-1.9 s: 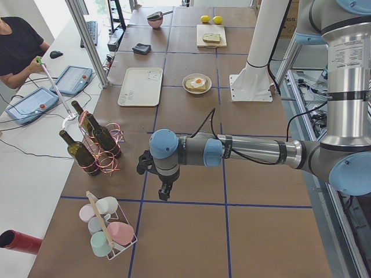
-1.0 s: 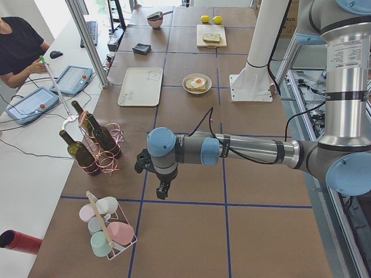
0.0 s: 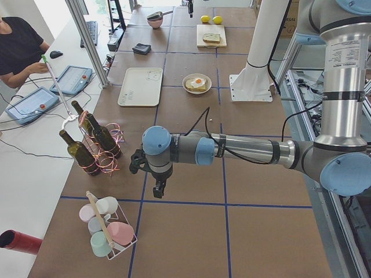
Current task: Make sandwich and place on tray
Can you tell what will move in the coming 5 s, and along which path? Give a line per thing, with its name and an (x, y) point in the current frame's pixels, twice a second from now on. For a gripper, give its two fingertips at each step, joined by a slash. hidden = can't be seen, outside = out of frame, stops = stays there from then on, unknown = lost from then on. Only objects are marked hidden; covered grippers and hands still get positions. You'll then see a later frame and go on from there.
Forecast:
robot's left gripper: (161, 194)/(168, 174) (158, 191)/(165, 171) (157, 190)/(165, 170) (157, 187)/(165, 167) stops
robot's right gripper: (194, 21)/(192, 17) (203, 26)/(201, 23) (206, 31)/(206, 28) (208, 35)/(208, 31) (210, 37)/(210, 34) (211, 38)/(212, 35) stops

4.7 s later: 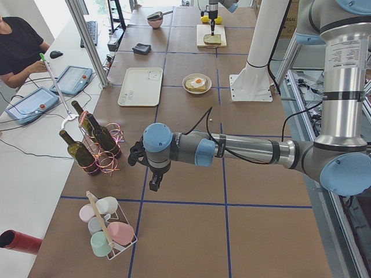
plain bread slice: (213, 39) (207, 45) (201, 51) (203, 68) (203, 76) (200, 78) (198, 81) stops
robot's left gripper: (157, 186)/(165, 167) (157, 184)/(165, 165) (158, 184)/(165, 164) (157, 184)/(165, 164) (157, 184)/(165, 164) (158, 183)/(166, 163) (158, 183)/(166, 163) (157, 182)/(165, 163) (157, 169)/(165, 151) (170, 140)/(173, 124) (185, 106)/(184, 94)
robot's right gripper: (214, 38)/(214, 38) (211, 37)/(211, 37) (203, 49)/(203, 49) (204, 67)/(204, 67) (206, 76)/(206, 75) (201, 77)/(201, 76) (200, 77)/(200, 77) (200, 78)/(200, 77) (197, 74)/(198, 73) (184, 54)/(187, 53) (179, 41)/(181, 41)

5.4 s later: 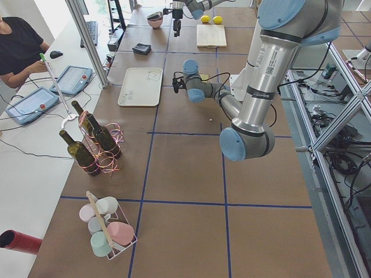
plain bread slice: (198, 81) (198, 81) (198, 81) (198, 81) (198, 81) (197, 80) (187, 79) (167, 79) (151, 78) (147, 79) (143, 80)
round white plate: (197, 84) (197, 84) (197, 84) (197, 84) (197, 84) (197, 84) (187, 82) (167, 81) (151, 81) (148, 82) (144, 83)
toast with fried egg: hidden (197, 84) (197, 84) (197, 84) (197, 84) (196, 84) (187, 83) (166, 82) (151, 82) (147, 83) (143, 84)
robot's left gripper: (192, 100)/(190, 92) (193, 96)/(192, 89) (197, 97)/(196, 91) (198, 97)/(198, 93) (200, 96)/(199, 94) (200, 95)/(200, 94) (193, 90)/(193, 89) (179, 86)/(178, 85) (159, 89)/(158, 89) (153, 86)/(152, 86) (152, 90)/(151, 89)

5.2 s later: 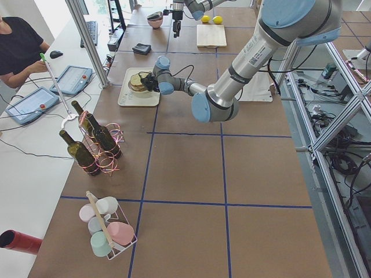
robot's left gripper: (152, 91)/(151, 90) (154, 93)/(150, 88) (157, 96)/(153, 90) (167, 107)/(165, 101) (168, 136)/(170, 128) (160, 169)/(165, 160) (153, 177)/(159, 167) (159, 180)/(165, 166) (165, 188)/(171, 168) (163, 186)/(171, 167) (159, 190)/(167, 171)
robot's right gripper: (177, 40)/(179, 39) (177, 40)/(179, 39) (177, 40)/(180, 39) (178, 34)/(180, 33) (181, 27)/(182, 25) (183, 19)/(182, 16) (183, 17)/(181, 14) (182, 16)/(181, 13) (184, 14)/(182, 11) (189, 15)/(186, 11) (188, 15)/(186, 11)

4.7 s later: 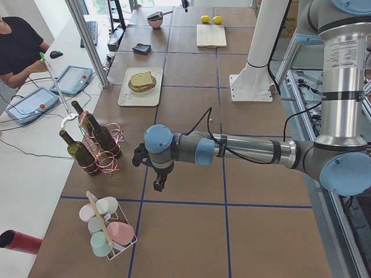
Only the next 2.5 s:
robot's left gripper: (162, 187)/(170, 168) (161, 194)/(169, 175) (170, 199)/(175, 178) (171, 199)/(175, 178) (168, 197)/(173, 176) (167, 195)/(172, 175)

